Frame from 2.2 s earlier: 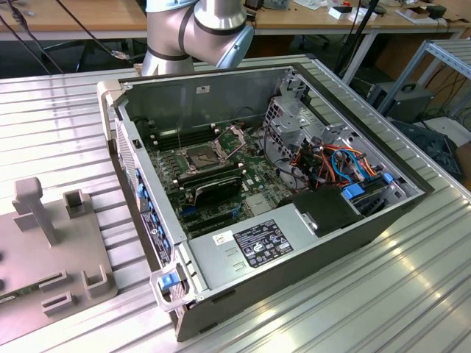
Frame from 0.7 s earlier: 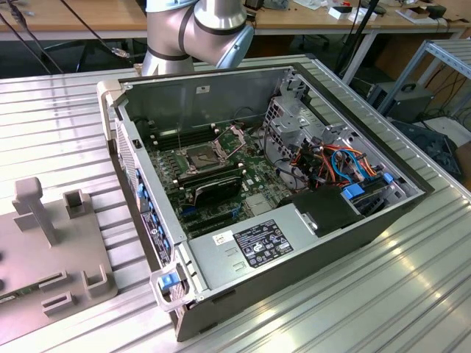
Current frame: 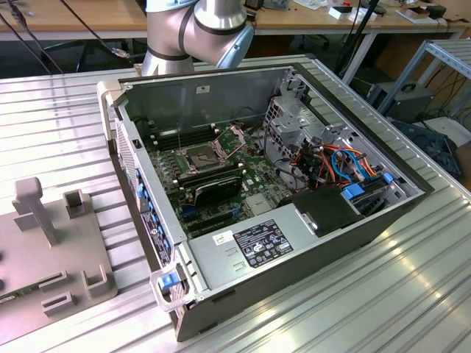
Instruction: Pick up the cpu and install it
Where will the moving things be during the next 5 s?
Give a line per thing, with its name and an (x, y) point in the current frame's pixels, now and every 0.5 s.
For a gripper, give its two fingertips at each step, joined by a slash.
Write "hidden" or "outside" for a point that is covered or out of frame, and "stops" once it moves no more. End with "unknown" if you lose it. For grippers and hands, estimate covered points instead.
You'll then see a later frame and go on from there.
gripper: outside outside outside outside outside outside outside outside outside outside (3, 169)/outside

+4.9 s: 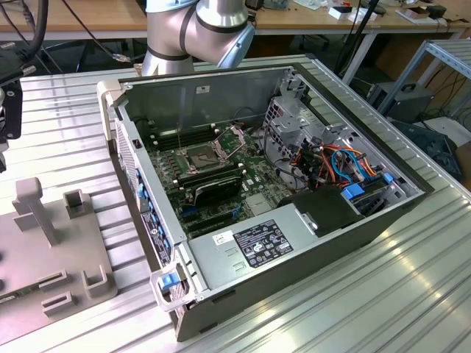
gripper: (3, 169)/outside (4, 169)/outside (4, 169)/outside (8, 168)/outside (13, 167)/outside (14, 167)/outside (18, 166)/outside (25, 164)/outside (26, 164)/outside stops

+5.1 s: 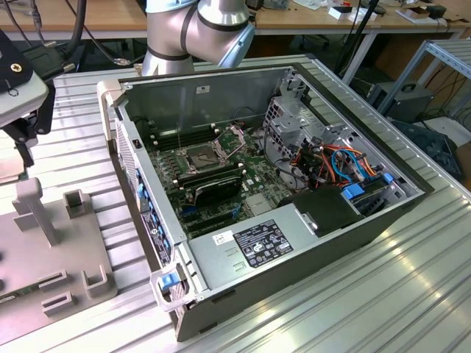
square silver CPU: (2, 168) (3, 168) (3, 168) (5, 167) (8, 166) (9, 166) (10, 166) (14, 165) (26, 163) (40, 160) (53, 158)
gripper: (30, 163)/outside (31, 163)/outside (31, 163)/outside (32, 163)/outside (37, 162)/outside (38, 162)/outside (38, 162)/outside (40, 161)/outside (53, 159)/(6, 169) (67, 156)/(22, 166) (80, 154)/(37, 163)

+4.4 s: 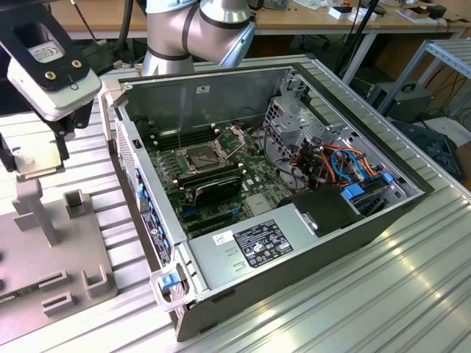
square silver CPU: (38, 160) (50, 158) (63, 156) (75, 154) (88, 152) (93, 151) (93, 150) (94, 150) (98, 149) (107, 148) (117, 146)
gripper: (64, 157)/(19, 167) (77, 154)/(34, 164) (89, 152)/(47, 161) (101, 150)/(60, 159) (112, 147)/(73, 156) (114, 147)/(75, 156) (115, 147)/(76, 156) (115, 147)/(76, 155) (118, 146)/(79, 155) (127, 144)/(89, 153) (135, 143)/(99, 151)

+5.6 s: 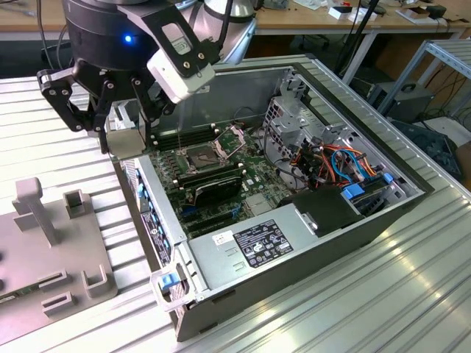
square silver CPU: (126, 144) (127, 144) (131, 143) (138, 141) (143, 140) (148, 139) (153, 138) (159, 137) (162, 137) (165, 136) (166, 136)
gripper: (144, 141)/(109, 149) (146, 140)/(110, 149) (148, 140)/(113, 148) (155, 139)/(120, 146) (167, 136)/(134, 144) (170, 136)/(137, 143) (171, 135)/(138, 142) (175, 134)/(143, 141) (180, 133)/(148, 140) stops

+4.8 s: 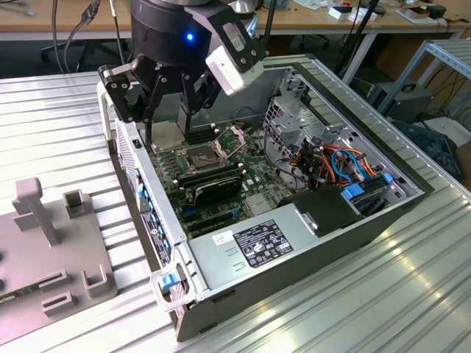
square silver CPU: (166, 136) (166, 136) (168, 136) (170, 135) (172, 135) (173, 134) (175, 134) (179, 133) (184, 132) stops
gripper: (182, 133)/(150, 140) (182, 133)/(150, 140) (182, 133)/(150, 140) (185, 132)/(154, 139) (187, 132)/(156, 139) (187, 132)/(156, 139) (188, 132)/(157, 139) (193, 131)/(163, 137) (200, 129)/(170, 136) stops

